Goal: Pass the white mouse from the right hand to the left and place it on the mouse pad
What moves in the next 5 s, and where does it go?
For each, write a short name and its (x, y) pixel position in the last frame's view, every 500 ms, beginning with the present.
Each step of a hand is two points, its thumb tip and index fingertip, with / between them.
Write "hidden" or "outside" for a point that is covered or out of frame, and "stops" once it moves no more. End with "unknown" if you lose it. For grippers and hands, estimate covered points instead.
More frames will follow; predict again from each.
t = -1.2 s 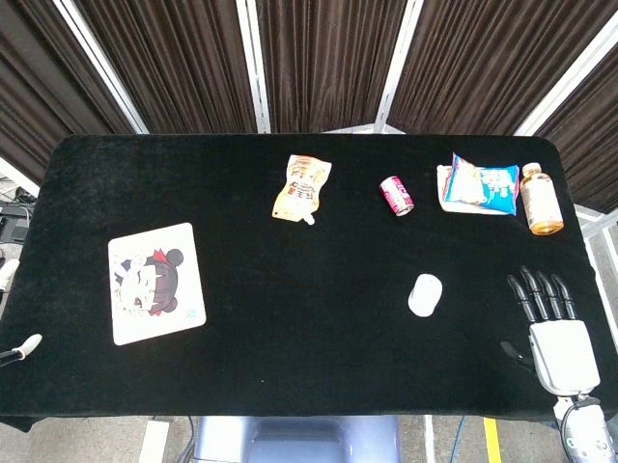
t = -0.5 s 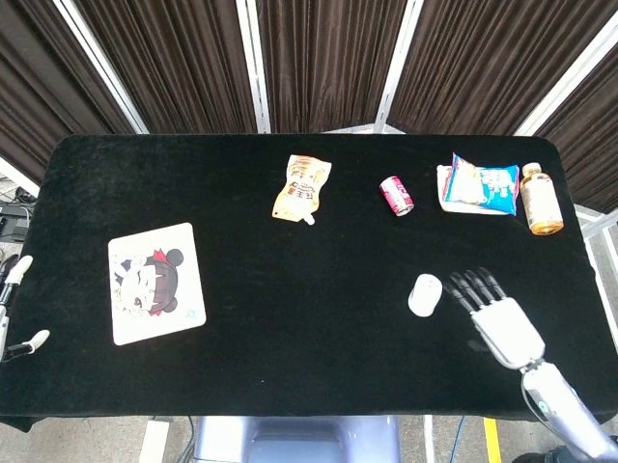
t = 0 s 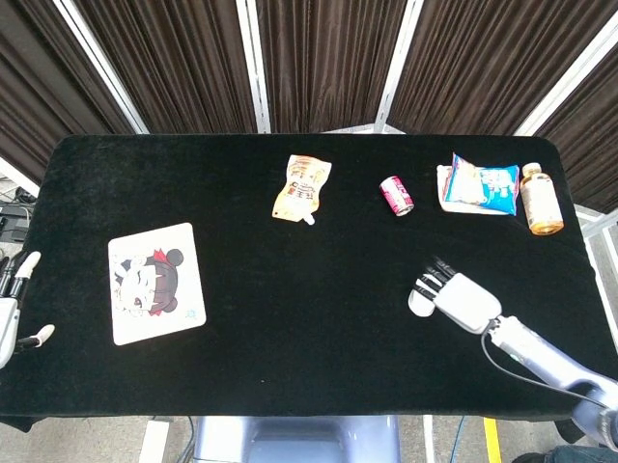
white computer mouse: (425, 294) (429, 300) (414, 305) (355, 312) (293, 321) (275, 324) (275, 324) (275, 324) (275, 324) (275, 324) (264, 322)
left robot hand: (52, 327)/(38, 253) (51, 324)/(37, 251) (50, 323)/(34, 249) (50, 323)/(35, 250) (48, 324)/(33, 251) (46, 326)/(33, 252) (91, 317)/(92, 246) (190, 319)/(225, 273) (251, 325)/(281, 300) (289, 330)/(307, 324) (278, 331)/(295, 331)
right robot hand: (432, 310)/(413, 287) (426, 308)/(412, 291) (410, 308)/(396, 294) (350, 315)/(335, 304) (282, 326)/(263, 321) (264, 321)/(242, 316) (404, 286)/(387, 250) (489, 313)/(488, 249) (512, 321)/(517, 252) (521, 320)/(529, 251) (520, 320)/(528, 251)

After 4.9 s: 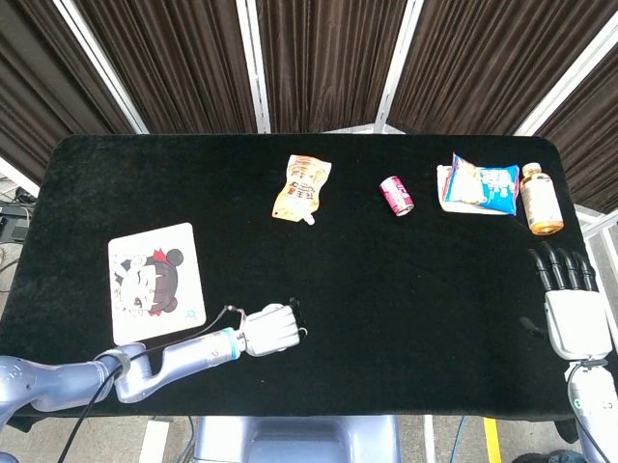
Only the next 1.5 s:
white computer mouse: (273, 326) (216, 307) (140, 288) (140, 288)
left robot hand: (288, 334)/(304, 334) (233, 319)/(253, 322) (163, 313)/(190, 316) (156, 316)/(178, 320)
right robot hand: (521, 319)/(530, 250) (515, 322)/(521, 253) (510, 322)/(512, 254) (510, 320)/(512, 253)

